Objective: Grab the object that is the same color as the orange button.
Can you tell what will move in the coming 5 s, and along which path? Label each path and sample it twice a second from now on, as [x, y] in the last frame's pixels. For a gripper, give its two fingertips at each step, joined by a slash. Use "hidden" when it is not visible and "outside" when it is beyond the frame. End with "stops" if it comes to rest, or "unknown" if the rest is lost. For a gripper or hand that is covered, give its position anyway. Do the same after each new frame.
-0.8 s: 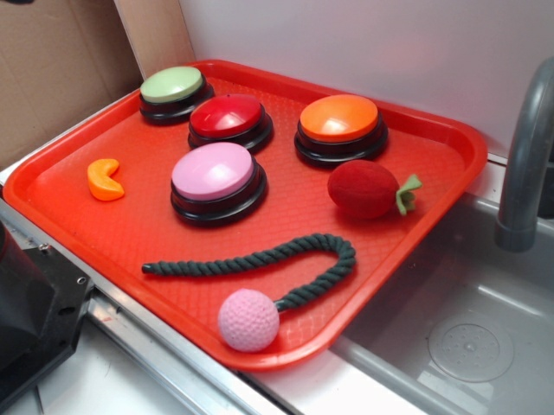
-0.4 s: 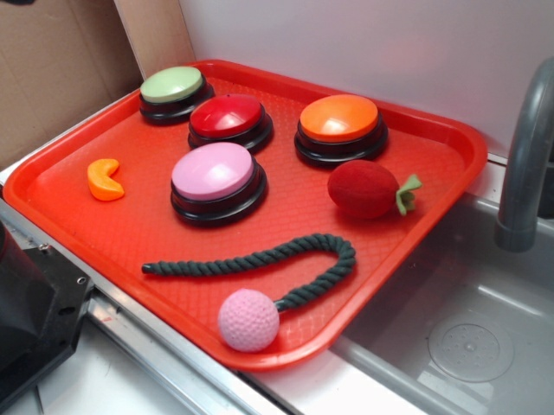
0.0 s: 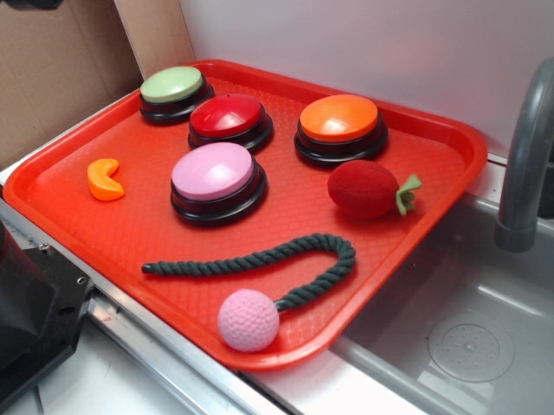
orange slice toy: [105, 180] [105, 180] [105, 180] [105, 180] [105, 180] [104, 180] [103, 181] [99, 176] [93, 153] [90, 112] [99, 99]
robot's right gripper: outside/[45, 10] [16, 45]/[76, 41] [40, 106]/[99, 101] [58, 145]/[115, 137] [71, 173]/[127, 164] [79, 188]/[133, 180] [92, 185]/[123, 180] [90, 184]/[121, 178] [77, 143]/[109, 137] [77, 111]/[110, 105] [107, 95]/[139, 95]

